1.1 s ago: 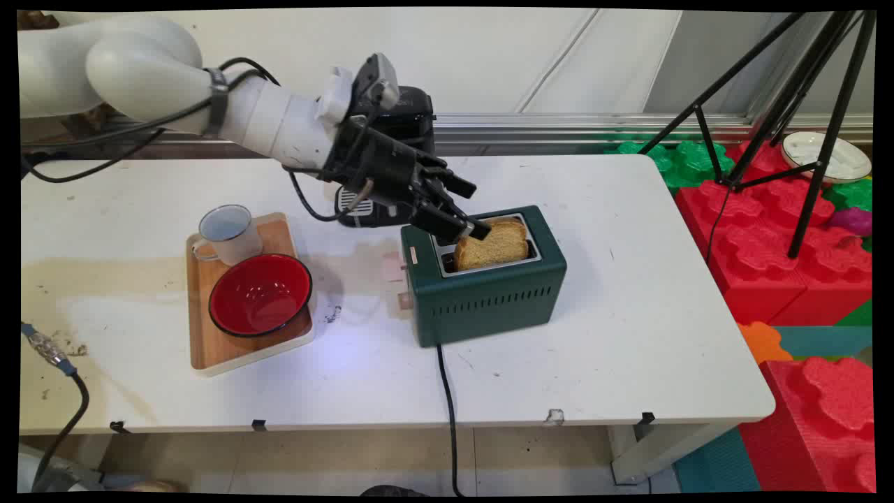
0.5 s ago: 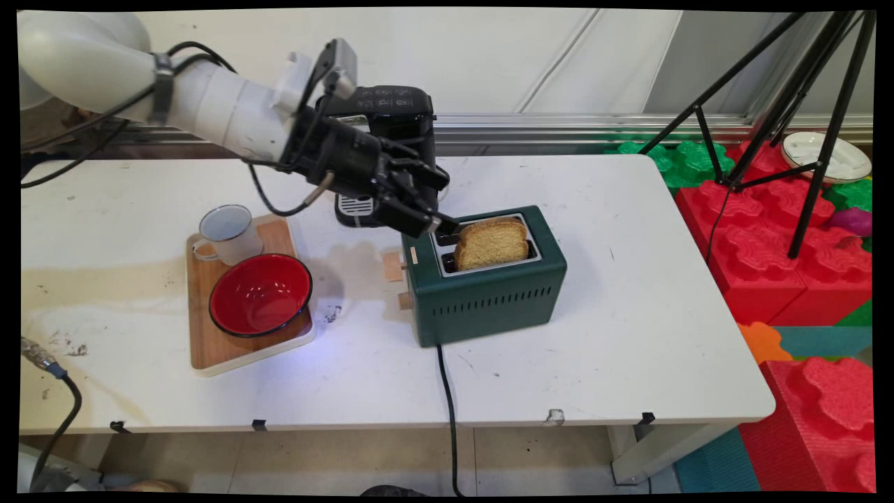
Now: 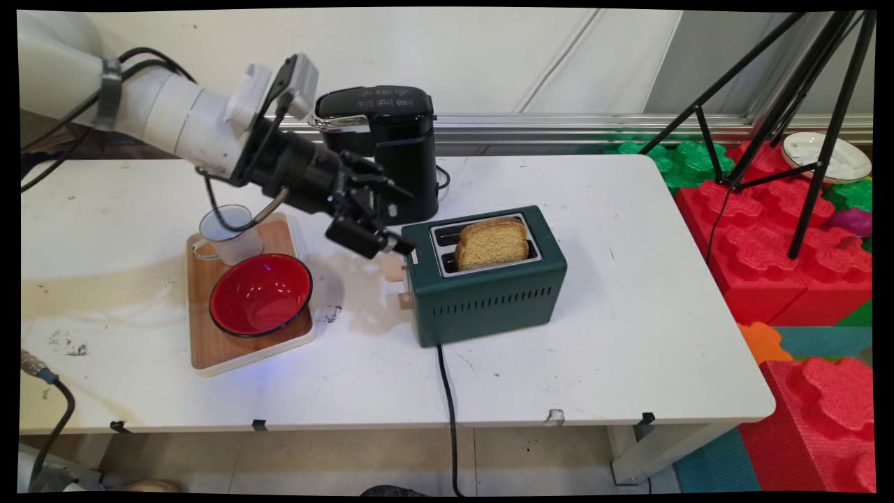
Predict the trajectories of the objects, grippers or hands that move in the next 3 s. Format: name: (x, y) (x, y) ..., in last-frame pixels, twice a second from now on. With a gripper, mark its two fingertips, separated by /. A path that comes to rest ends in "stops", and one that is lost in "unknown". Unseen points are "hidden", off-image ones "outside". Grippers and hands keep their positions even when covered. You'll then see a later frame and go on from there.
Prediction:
beige toaster lever: (394, 267) (394, 267) (394, 267) (394, 267) (395, 272) (396, 279) (397, 286)
black robot gripper: (412, 250)/(411, 198) (396, 257)/(396, 222) (380, 264)/(381, 246) (386, 259)/(388, 251) (389, 266)/(392, 259) (392, 275)/(395, 268) (395, 284)/(398, 277)

